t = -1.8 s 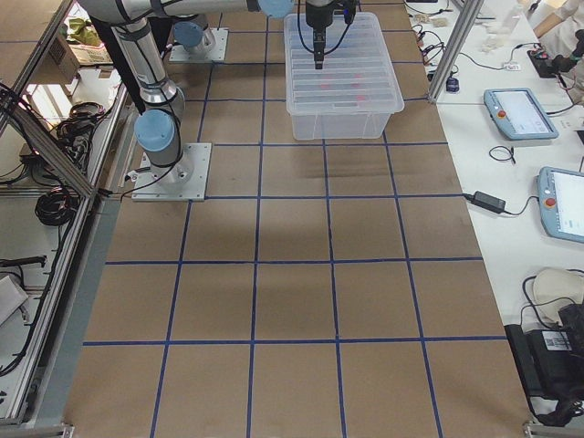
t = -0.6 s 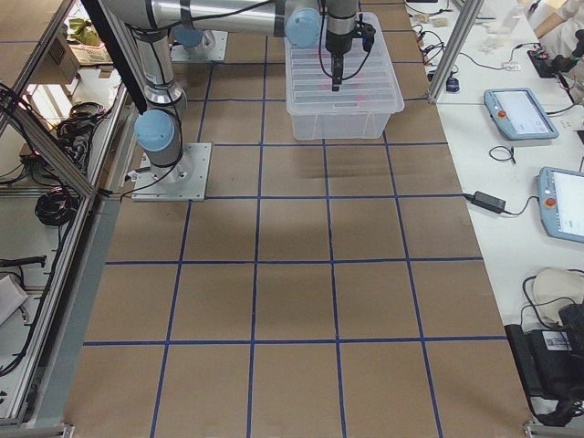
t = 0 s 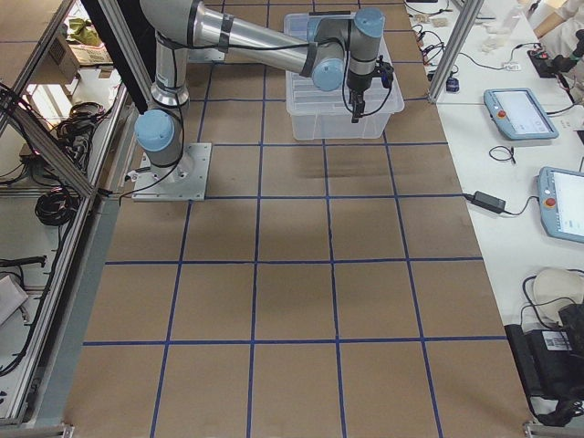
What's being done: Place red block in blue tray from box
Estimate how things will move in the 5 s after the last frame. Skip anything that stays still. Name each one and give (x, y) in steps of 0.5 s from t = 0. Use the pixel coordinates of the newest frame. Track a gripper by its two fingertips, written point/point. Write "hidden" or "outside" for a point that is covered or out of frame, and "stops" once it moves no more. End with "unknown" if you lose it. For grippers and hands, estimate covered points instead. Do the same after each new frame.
clear plastic box lid: (339, 60) (341, 67) (342, 74) (343, 81) (344, 88) (345, 93) stops
robot's left gripper: outside outside outside outside outside outside/(319, 10) (322, 13)/(319, 23) (323, 23)/(319, 33) (323, 32)/(320, 42) (323, 41)/(319, 50) (323, 44)/(319, 52)
robot's right gripper: (352, 103)/(355, 121) (355, 112)/(359, 130) (358, 125)/(363, 145) (361, 136)/(366, 156) (362, 145)/(366, 166) (362, 150)/(366, 172) (363, 152)/(367, 174) (362, 119)/(365, 141) (340, 68)/(339, 88) (332, 50)/(330, 68) (332, 51)/(330, 69)

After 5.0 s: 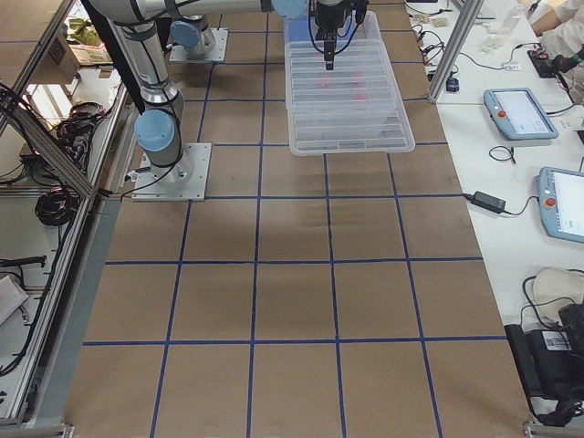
robot's left gripper: (323, 44)/(319, 53) (324, 48)/(320, 57) (324, 51)/(320, 60) (322, 56)/(320, 59) (325, 47)/(323, 50) (328, 19)/(327, 22) outside outside outside (319, 11)/(319, 13) (318, 17)/(318, 20)
robot's right gripper: (332, 51)/(330, 69) (332, 52)/(330, 69) (332, 52)/(331, 70) (332, 52)/(331, 70) (333, 52)/(331, 70) (333, 52)/(331, 70) (333, 53)/(331, 70) (333, 55)/(334, 73) (341, 89)/(345, 108) (348, 143)/(355, 165) (350, 165)/(357, 188)

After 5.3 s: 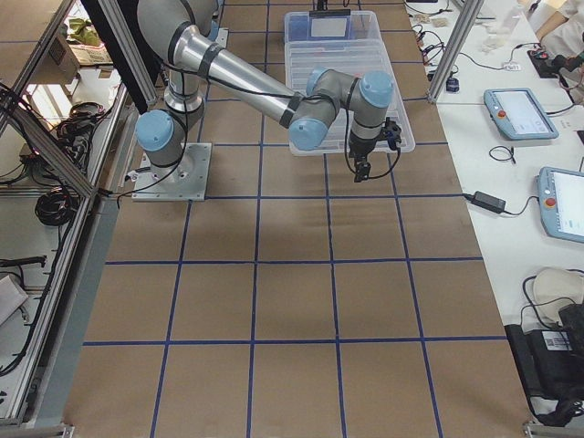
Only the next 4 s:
clear plastic box lid: (345, 93) (343, 84) (341, 74) (340, 65) stops
robot's left gripper: (318, 20)/(319, 23) (318, 18)/(319, 25) (320, 1)/(322, 10) outside outside outside stops
robot's right gripper: (352, 158)/(357, 181) (353, 146)/(358, 168) (353, 130)/(357, 152) (352, 114)/(356, 134) (351, 106)/(355, 126) (352, 100)/(356, 120) (344, 66)/(345, 85) (333, 48)/(332, 66) (332, 49)/(332, 66)

